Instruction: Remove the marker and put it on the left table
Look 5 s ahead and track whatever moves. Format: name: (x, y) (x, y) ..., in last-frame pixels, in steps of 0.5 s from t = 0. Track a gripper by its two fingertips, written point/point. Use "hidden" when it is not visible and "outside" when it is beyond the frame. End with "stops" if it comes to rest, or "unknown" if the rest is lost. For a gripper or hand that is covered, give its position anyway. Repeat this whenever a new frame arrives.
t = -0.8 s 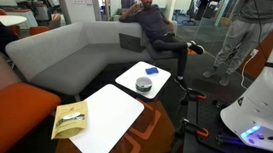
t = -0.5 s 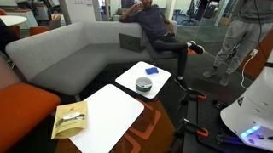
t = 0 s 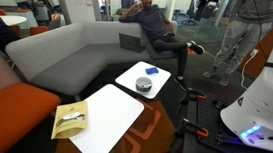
gripper: (195, 20)/(203, 18) (163, 24)/(157, 26) (147, 44)/(136, 47) (147, 60)/(136, 62) (149, 62)/(138, 64) (151, 65)/(140, 69) (151, 75)/(141, 80) (149, 77)/(139, 82) (148, 82)/(140, 86) (149, 85)/(143, 87) (149, 85)/(145, 87)

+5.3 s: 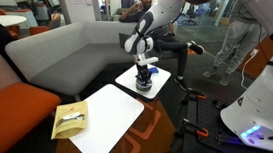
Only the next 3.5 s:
white marker with blue cap: (145, 86) (145, 82) (145, 75) (127, 82) (119, 87) (115, 92) (113, 95) (113, 97)
gripper: (147, 85)/(146, 86) (147, 82)/(146, 83) (145, 76)/(144, 76) (128, 78)/(127, 79) (121, 90)/(120, 91) (115, 93)/(115, 94) (115, 93)/(114, 95) (114, 84)/(112, 91)

